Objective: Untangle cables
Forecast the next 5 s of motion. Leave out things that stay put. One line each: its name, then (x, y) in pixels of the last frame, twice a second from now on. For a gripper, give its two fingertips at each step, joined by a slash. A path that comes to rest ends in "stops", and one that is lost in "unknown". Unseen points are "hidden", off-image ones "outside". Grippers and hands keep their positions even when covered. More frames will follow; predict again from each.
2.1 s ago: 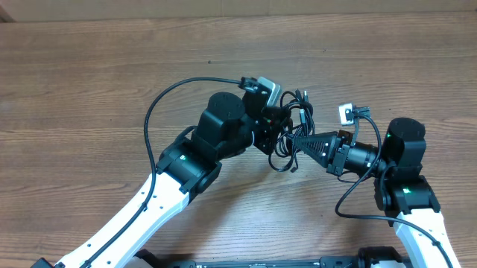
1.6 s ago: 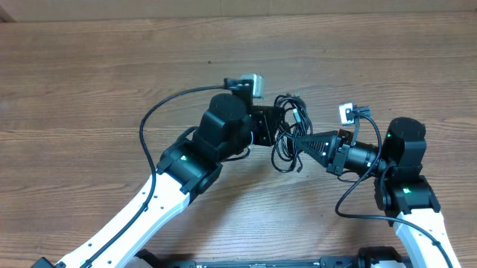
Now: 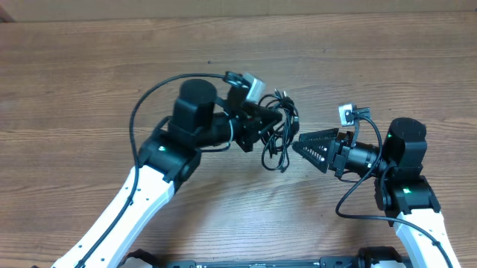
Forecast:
tangled black cable bundle: (280, 129) (290, 129) (288, 130) (293, 134) (291, 134) (287, 134) (281, 129) (274, 125) (273, 125) (272, 125) (285, 131)
robot's left gripper: (282, 118)/(282, 118) (291, 119)/(291, 119) (290, 121)/(290, 121) (293, 125)/(294, 125) (287, 113)/(287, 113) (280, 105)/(280, 105) (271, 102)/(271, 102) (267, 96)/(267, 96) (282, 109)/(282, 109) (273, 103)/(273, 103) (291, 111)/(292, 111)
robot's right gripper: (295, 145)/(299, 138) (294, 146)/(297, 141) (295, 143)/(296, 141) (296, 140)/(296, 140) (296, 143)/(296, 143) (294, 151)/(294, 151) (292, 162)/(292, 162) (293, 169)/(292, 158) (294, 151)/(300, 142) (304, 146)/(310, 136) (304, 148)/(309, 137)

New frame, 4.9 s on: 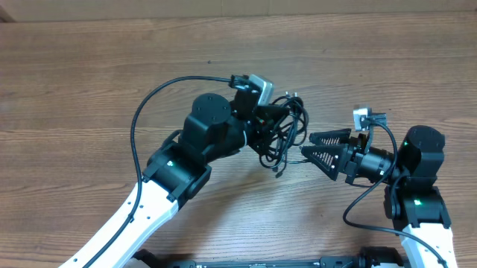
tangled black cable bundle: (285, 131) (287, 130) (291, 125) (299, 129) (302, 131) (302, 132) (302, 135) (301, 139) (295, 134) (288, 125) (292, 133)
robot's left gripper: (286, 110)/(287, 111) (289, 108)/(289, 108) (293, 105)/(293, 105) (305, 113)/(305, 113) (312, 119)/(312, 120) (313, 121)/(313, 121) (315, 124)/(315, 124) (317, 127)/(317, 127) (305, 115)/(305, 115) (290, 101)/(290, 101) (300, 114)/(300, 114)
robot's right gripper: (304, 149)/(310, 137) (303, 147)/(308, 137) (303, 149)/(307, 139) (303, 149)/(307, 139) (303, 147)/(307, 139) (306, 143)/(306, 141) (306, 141)/(307, 139) (307, 139)/(307, 139) (305, 148)/(305, 148) (302, 161)/(302, 161) (303, 151)/(307, 143)

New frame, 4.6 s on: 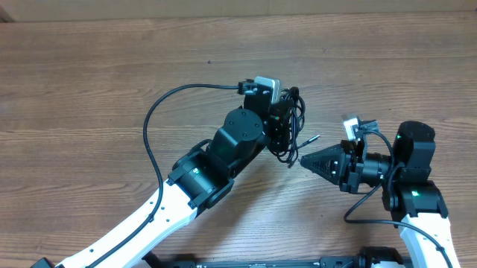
tangled black cable bundle: (288, 125) (293, 135) (298, 143) (295, 140) (290, 136) (295, 138) (297, 139) (296, 139) (295, 139) (293, 138) (290, 138)
robot's left gripper: (290, 102)/(291, 102) (302, 117)/(302, 117) (308, 123)/(309, 124) (305, 122)/(305, 122) (296, 114)/(296, 114) (302, 117)/(302, 117) (315, 126)/(315, 126) (318, 127)/(318, 127) (309, 119)/(310, 119) (288, 104)/(288, 104) (295, 109)/(295, 109)
robot's right gripper: (302, 161)/(302, 161) (303, 148)/(309, 141) (305, 145)/(310, 139) (305, 145)/(311, 139) (305, 144)/(311, 139) (303, 147)/(308, 141) (302, 146)/(306, 142) (305, 143)/(305, 143) (303, 149)/(303, 149) (300, 166)/(300, 166) (299, 161)/(302, 151)

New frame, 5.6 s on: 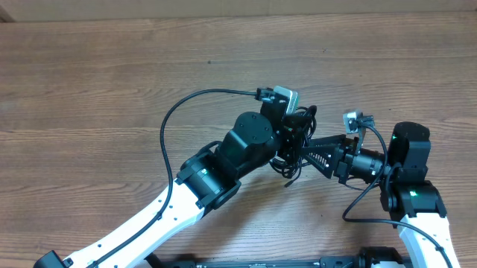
tangled black cable bundle: (295, 143) (296, 144) (295, 145) (293, 144) (284, 134) (274, 124) (267, 130) (259, 144) (256, 158) (257, 159) (253, 161)
robot's left gripper: (310, 119)/(310, 119) (315, 124)/(316, 124) (311, 120)/(311, 120) (297, 112)/(297, 112) (285, 102)/(285, 102) (275, 95)/(275, 95) (267, 103)/(267, 103) (257, 119)/(257, 119) (266, 139)/(266, 139) (270, 144)/(270, 145) (267, 147)/(267, 147)
robot's right gripper: (301, 151)/(306, 144) (304, 147)/(304, 147) (302, 153)/(302, 153) (300, 168)/(300, 168) (299, 169)/(300, 156) (297, 162)/(306, 150) (298, 153)/(309, 141) (301, 142)/(308, 128) (303, 144)/(303, 129) (295, 153)/(293, 136) (292, 155)/(292, 135)

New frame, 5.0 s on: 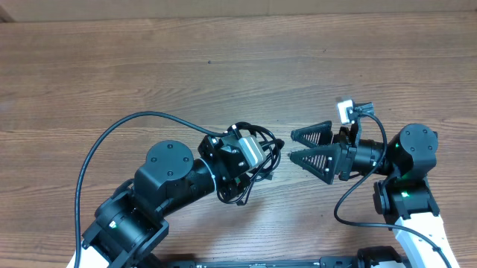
tangled black cable bundle: (253, 161) (261, 166) (269, 170) (276, 174) (279, 178) (283, 175) (283, 162) (283, 181) (284, 180) (284, 181) (282, 173)
robot's left gripper: (267, 147)/(267, 147) (278, 158)/(278, 159) (289, 160)/(289, 161) (289, 159)/(289, 160) (289, 159)/(289, 159) (295, 153)/(295, 153) (286, 136)/(308, 173) (262, 122)/(288, 153) (255, 132)/(278, 168) (268, 120)/(281, 163) (286, 145)/(286, 145)
robot's right gripper: (292, 155)/(292, 135) (291, 157)/(294, 129) (291, 152)/(293, 134) (289, 163)/(296, 121) (291, 160)/(296, 125) (292, 149)/(292, 148) (292, 156)/(292, 156) (294, 168)/(294, 168) stops

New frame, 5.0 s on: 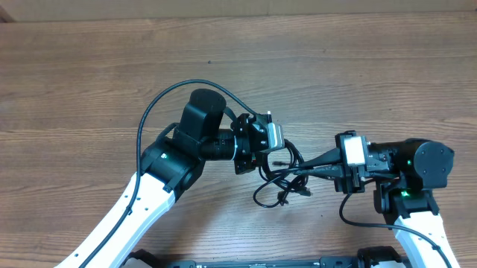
tangled black cable bundle: (282, 173) (260, 131) (249, 123) (248, 130) (257, 144) (268, 156) (268, 153) (268, 149) (264, 147) (268, 151) (270, 147)
robot's left gripper: (286, 145)/(286, 145) (243, 120)/(244, 120) (228, 116)/(228, 116) (232, 122)/(232, 123) (233, 136)/(233, 137) (251, 143)/(251, 143) (253, 140)/(253, 140) (253, 138)/(254, 138) (247, 133)/(248, 133) (254, 138)/(254, 138) (247, 150)/(247, 150)
robot's right gripper: (295, 167)/(295, 167) (294, 166)/(294, 166) (292, 156)/(292, 156) (287, 150)/(290, 130) (289, 142)/(288, 138) (289, 134)/(288, 146) (280, 138)/(282, 142) (277, 139)/(277, 140) (276, 142)/(276, 142) (276, 142)/(276, 142) (277, 135)/(277, 135)

